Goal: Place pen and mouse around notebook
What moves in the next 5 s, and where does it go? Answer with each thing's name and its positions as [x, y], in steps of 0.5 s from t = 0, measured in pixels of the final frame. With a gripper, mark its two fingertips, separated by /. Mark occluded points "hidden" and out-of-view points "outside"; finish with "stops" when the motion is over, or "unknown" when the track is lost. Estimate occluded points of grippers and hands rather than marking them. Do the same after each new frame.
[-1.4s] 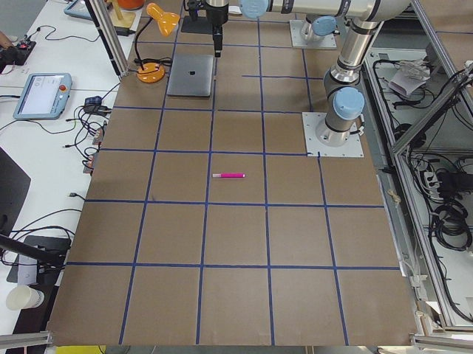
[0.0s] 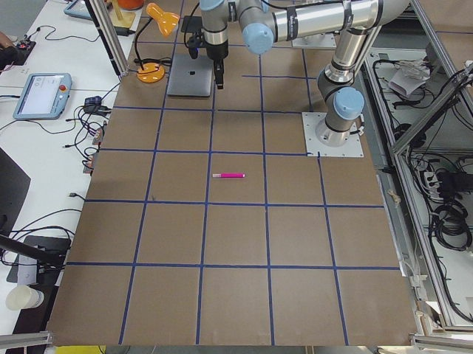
pink pen: [228, 176] [228, 176] [228, 176] [228, 173] [228, 168] [228, 160] [228, 124] [228, 88] [232, 79] [235, 75] [237, 75]
white computer mouse: hidden [234, 10] [234, 10] [233, 9] [230, 5] [226, 3] [212, 8] [198, 14] [197, 20] [198, 24] [198, 24]
right gripper: [220, 88]/[220, 83] [227, 142]/[228, 136] [230, 173]/[231, 166] [231, 177]/[231, 171] [232, 171]/[232, 166] [232, 162]/[232, 158] [232, 124]/[230, 121] [232, 87]/[228, 84] [235, 77]/[231, 76] [239, 72]/[233, 71] [241, 69]/[233, 68]
left gripper: outside [231, 10]/[231, 4] [231, 12]/[231, 7] [230, 12]/[230, 6] [227, 9]/[227, 3] [223, 6]/[223, 1] [210, 12]/[210, 6] [196, 17]/[196, 11] [195, 23]/[195, 17] [195, 24]/[195, 19] [195, 16]/[195, 11]

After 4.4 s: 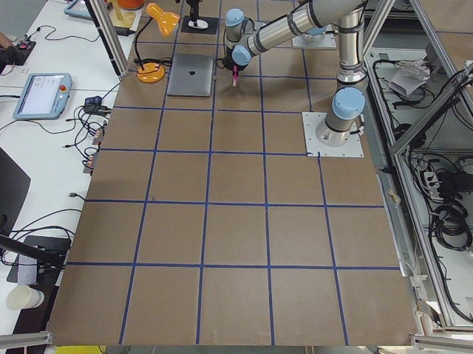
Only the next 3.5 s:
right gripper: [238, 72]/[233, 72] [241, 70]/[233, 69] [243, 68]/[234, 66] [244, 64]/[244, 59] [246, 64]/[249, 58] [244, 66]/[247, 60] [236, 65]/[239, 59] [229, 64]/[231, 58]
left gripper: [195, 27]/[195, 21] [195, 18]/[195, 13] [194, 10]/[194, 5] outside outside outside outside outside

